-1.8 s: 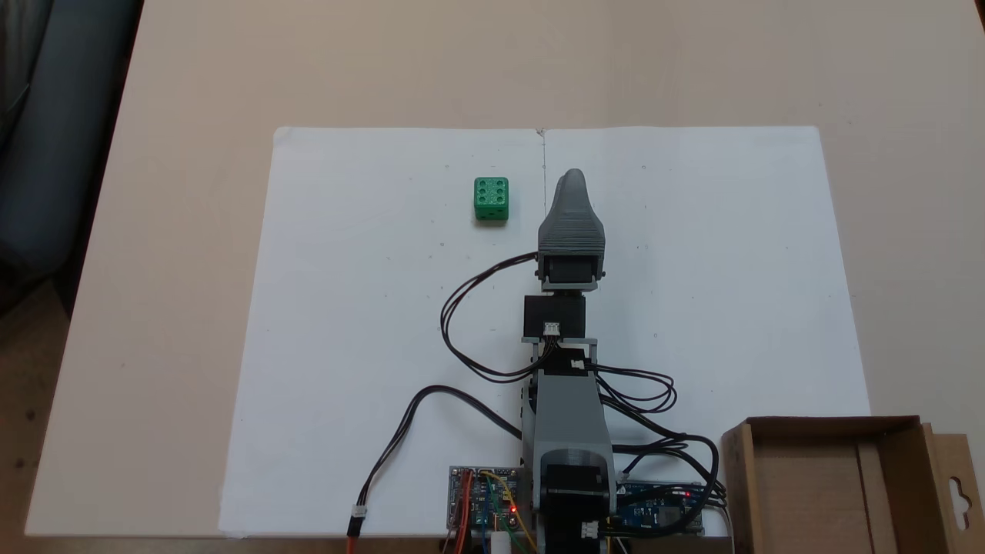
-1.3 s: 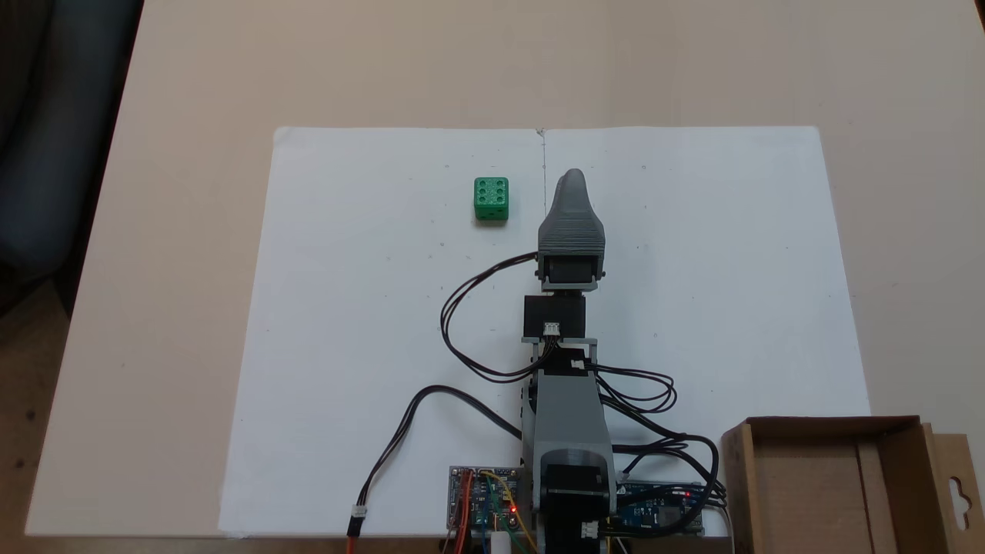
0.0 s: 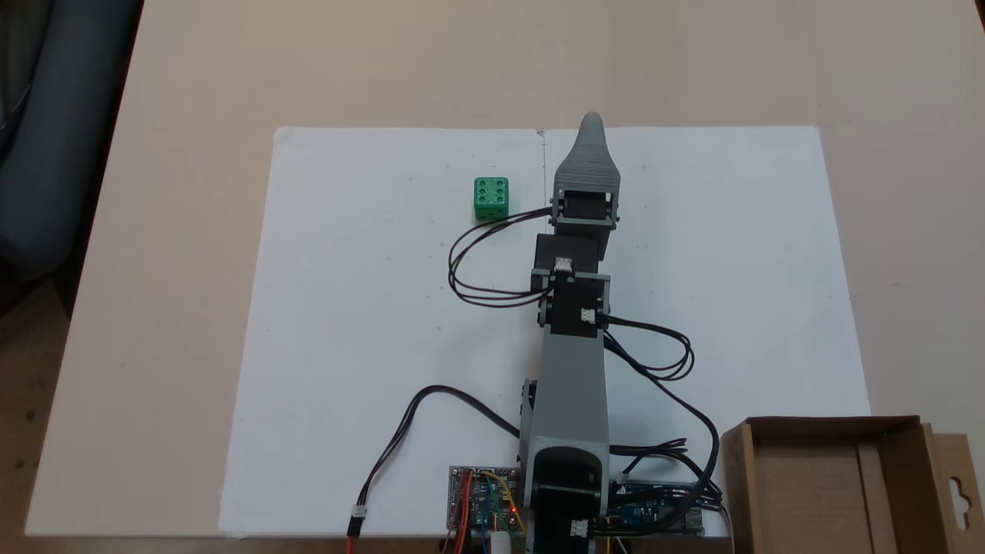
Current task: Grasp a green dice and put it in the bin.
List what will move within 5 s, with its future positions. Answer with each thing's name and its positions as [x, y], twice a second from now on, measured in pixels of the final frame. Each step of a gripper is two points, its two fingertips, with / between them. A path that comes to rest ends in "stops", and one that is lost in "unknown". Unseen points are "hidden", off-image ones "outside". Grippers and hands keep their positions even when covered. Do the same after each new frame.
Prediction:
gripper: [594, 100]/[586, 130] [597, 50]/[587, 105] [577, 87]/[567, 154] [552, 97]/[545, 163] [548, 93]/[542, 155] [515, 104]/[509, 163] [497, 100]/[490, 160] [491, 93]/[483, 150] stops

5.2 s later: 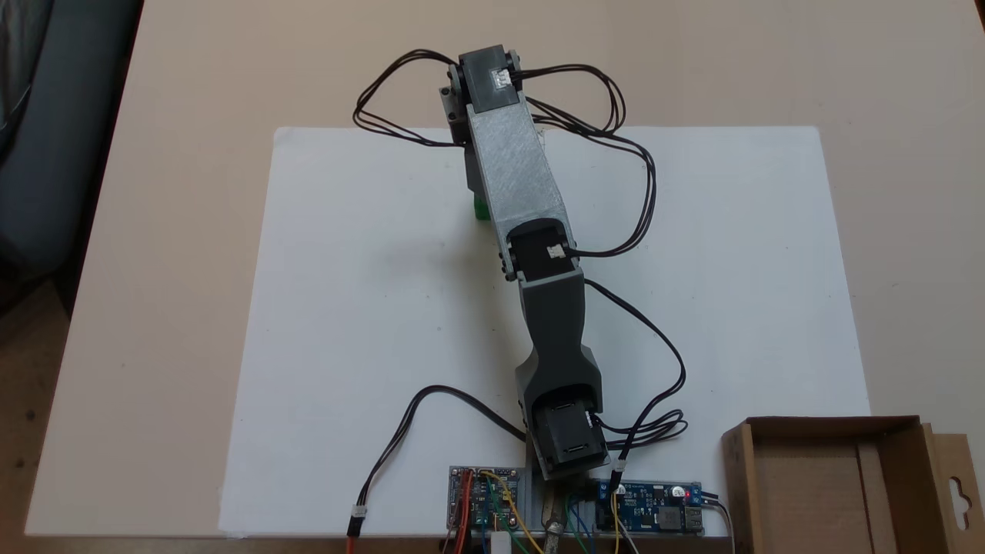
gripper: [487, 101]/[482, 154] [487, 107]/[482, 159] [487, 114]/[482, 165] [482, 117]/[478, 169] [472, 122]/[469, 174] [472, 125]/[470, 175] [482, 136]/[478, 185] [482, 141]/[478, 188] [484, 145]/[481, 191] stops

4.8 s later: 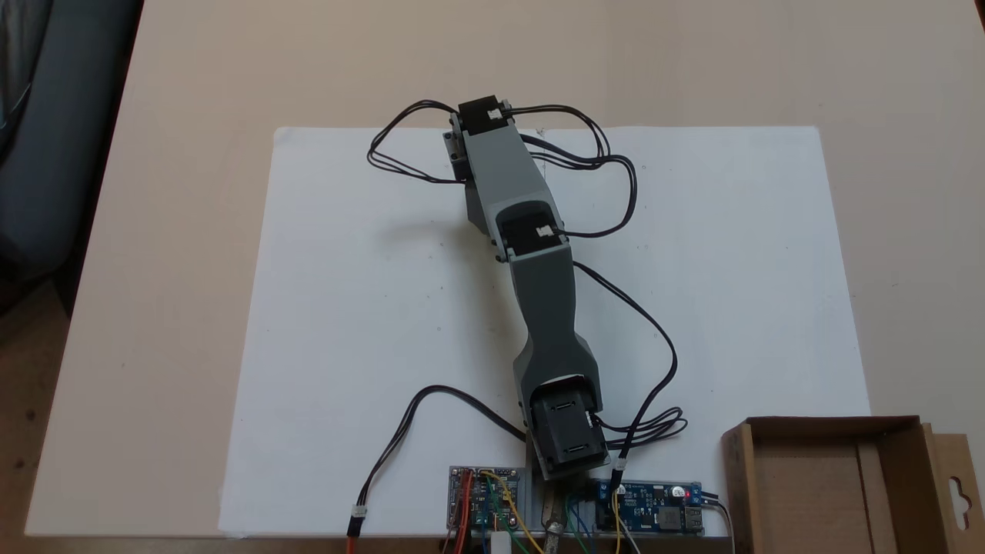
green dice: hidden hidden hidden hidden hidden hidden hidden hidden hidden [808, 485] [851, 512]
gripper: [486, 146]/[482, 191] [491, 150]/[486, 191] [491, 149]/[486, 191] [486, 159]/[483, 192] [489, 164]/[486, 187] [591, 82]/[579, 108] [868, 182]/[837, 204] [972, 419]/[929, 426] [942, 476]/[903, 480] [934, 484]/[874, 489] [955, 435]/[881, 445]

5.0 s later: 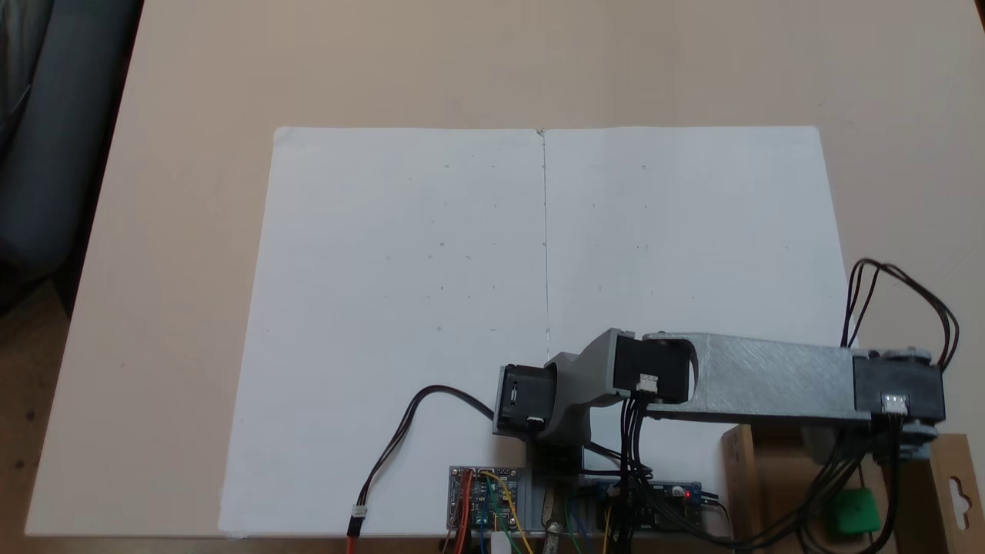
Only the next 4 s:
gripper: [955, 435]/[881, 445] [875, 181]/[818, 225] [660, 24]/[643, 89] [585, 63]/[579, 119] [577, 16]/[571, 61] [576, 80]/[570, 103] [566, 172]/[561, 189] [572, 192]/[568, 188] [572, 192]/[568, 188]

